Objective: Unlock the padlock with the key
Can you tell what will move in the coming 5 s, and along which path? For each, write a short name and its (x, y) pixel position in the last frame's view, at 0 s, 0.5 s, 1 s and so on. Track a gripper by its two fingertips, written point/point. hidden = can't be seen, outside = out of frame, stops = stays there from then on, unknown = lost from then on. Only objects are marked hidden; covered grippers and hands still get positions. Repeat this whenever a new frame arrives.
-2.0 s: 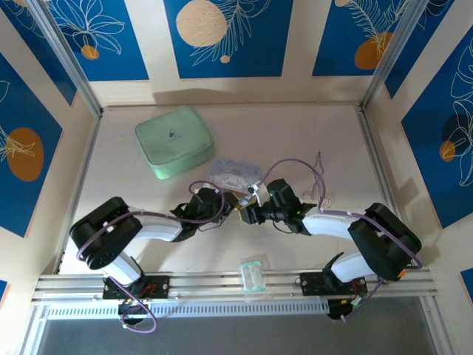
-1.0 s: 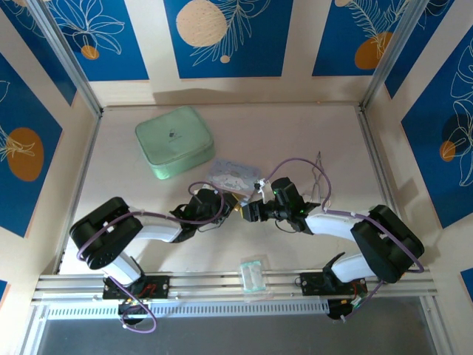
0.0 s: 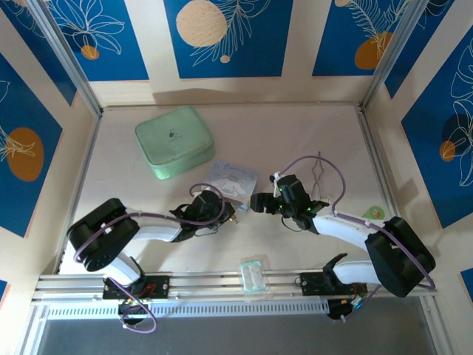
small silver key: (236, 221) (231, 226) (228, 228) (225, 229) hidden hidden hidden hidden hidden hidden hidden
robot's left gripper: (232, 211)/(233, 210) (228, 215)/(229, 214) (224, 216)/(229, 214) (220, 218)/(225, 217) (210, 217)/(214, 217) (205, 219)/(211, 220) (205, 221)/(211, 223) (205, 223)/(208, 224) (207, 225)/(212, 227) (207, 223)/(221, 227) (183, 198)/(209, 195)
robot's right gripper: (254, 200)/(270, 199) (244, 185)/(262, 186) (243, 188)/(261, 190) (242, 187)/(260, 189) (242, 187)/(260, 189) (242, 188)/(260, 190) (242, 188)/(259, 190) (242, 188)/(260, 190) (243, 189)/(261, 191) (250, 188)/(268, 191) (242, 204)/(263, 203)

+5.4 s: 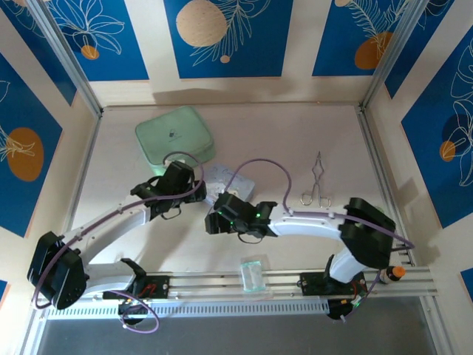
light blue cartoon tin box: (227, 188) (227, 187) (226, 187) (230, 188) (239, 189) (246, 189) (255, 186) (256, 181) (256, 179) stops
brass padlock: hidden hidden (217, 220) (226, 222) (242, 222) (251, 220) (259, 217) (266, 214) (270, 208) (273, 202) (274, 201)
small silver key: hidden hidden (217, 231) hidden (249, 232) (249, 231) (253, 227) (260, 223) hidden hidden hidden
robot's left gripper: (174, 191)/(199, 188) (170, 195)/(194, 191) (170, 196)/(194, 192) (172, 194)/(196, 190) (199, 180)/(222, 191) (228, 185)/(236, 202) (240, 191)/(245, 203) (243, 191)/(248, 202) (247, 193)/(252, 204) stops
robot's right gripper: (212, 222)/(231, 219) (205, 218)/(219, 215) (214, 218)/(222, 216) (230, 225)/(234, 224) (244, 225)/(247, 225) (249, 222)/(251, 222) (255, 220)/(257, 221) (261, 214)/(263, 215) (265, 205)/(266, 206) (269, 199)/(270, 200) (269, 196)/(270, 197)

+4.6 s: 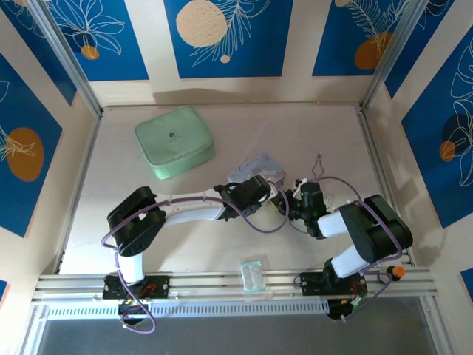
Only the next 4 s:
light blue cartoon tin box: (256, 176) (256, 176) (236, 180) (231, 179) (226, 177) stops
brass padlock: (274, 200) (273, 201) (271, 209) (273, 213) (275, 217) stops
robot's left gripper: (247, 193)/(252, 203) (244, 189)/(252, 203) (221, 183)/(235, 198) (211, 180)/(229, 195) (208, 177)/(229, 193) (201, 173)/(225, 188) (152, 169)/(180, 174) (128, 175)/(155, 174) (133, 172)/(159, 170)
robot's right gripper: (270, 196)/(272, 198) (266, 199)/(267, 200) (265, 210)/(267, 211) (269, 217)/(272, 219) (272, 223)/(280, 225) (268, 217)/(291, 222) (287, 177)/(313, 180) (303, 171)/(329, 172) (302, 165)/(326, 166)

